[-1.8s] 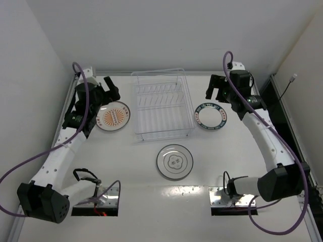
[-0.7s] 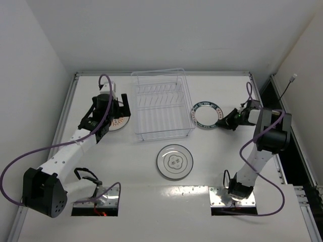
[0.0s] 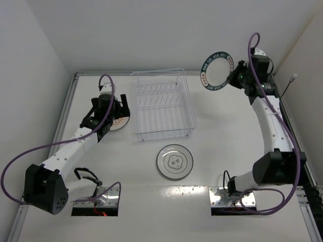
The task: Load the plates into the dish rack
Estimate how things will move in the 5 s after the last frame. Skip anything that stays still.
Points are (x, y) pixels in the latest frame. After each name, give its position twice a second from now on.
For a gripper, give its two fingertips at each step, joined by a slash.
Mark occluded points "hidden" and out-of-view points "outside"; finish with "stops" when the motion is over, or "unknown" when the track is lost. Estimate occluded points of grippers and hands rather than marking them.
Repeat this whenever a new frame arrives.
white plate with dark green lettered rim: (217, 71) (200, 77) (185, 82) (180, 86) stops
white plate with thin black rim: (175, 162) (175, 162) (175, 162) (175, 162) (175, 162) (175, 162) (173, 160) (181, 137) (191, 97) (183, 78) (177, 83)
left gripper: (123, 94)/(93, 98) (122, 93)/(93, 98) (121, 93)/(92, 97) (121, 92)/(91, 98) (119, 92)/(90, 98) (118, 92)/(88, 98) (117, 92)/(87, 99) (116, 92)/(85, 99) stops
right gripper: (227, 79)/(229, 81) (206, 81)/(209, 82) (187, 83)/(189, 84) (181, 89)/(186, 90) (196, 119)/(209, 123) (192, 146)/(202, 153) (187, 158)/(192, 162) (197, 138)/(199, 140) (203, 99)/(206, 101) (187, 78)/(190, 79) (175, 82)/(178, 83)

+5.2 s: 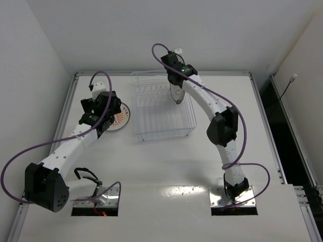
plate with orange sunburst pattern: (113, 116) (113, 116) (113, 116) (113, 116) (115, 107) (118, 98) (138, 98) (151, 98) (173, 68) (170, 84) (170, 87)
left gripper: (113, 91)/(83, 100) (113, 91)/(83, 101) (105, 110)/(84, 104) (105, 116)/(86, 105) (105, 117)/(103, 115) (107, 108)/(106, 106) (125, 106)/(123, 104) (137, 108)/(134, 106) (132, 101)/(113, 86) (113, 106)/(100, 87) (113, 107)/(101, 89)
right gripper: (172, 83)/(175, 85) (165, 95)/(177, 93) (176, 114)/(190, 113) (186, 125)/(200, 125) (189, 128)/(203, 127) (182, 125)/(196, 126) (164, 115)/(176, 120) (160, 104)/(163, 105) (180, 75)/(182, 78) (171, 90)/(173, 91) (166, 91)/(176, 91)

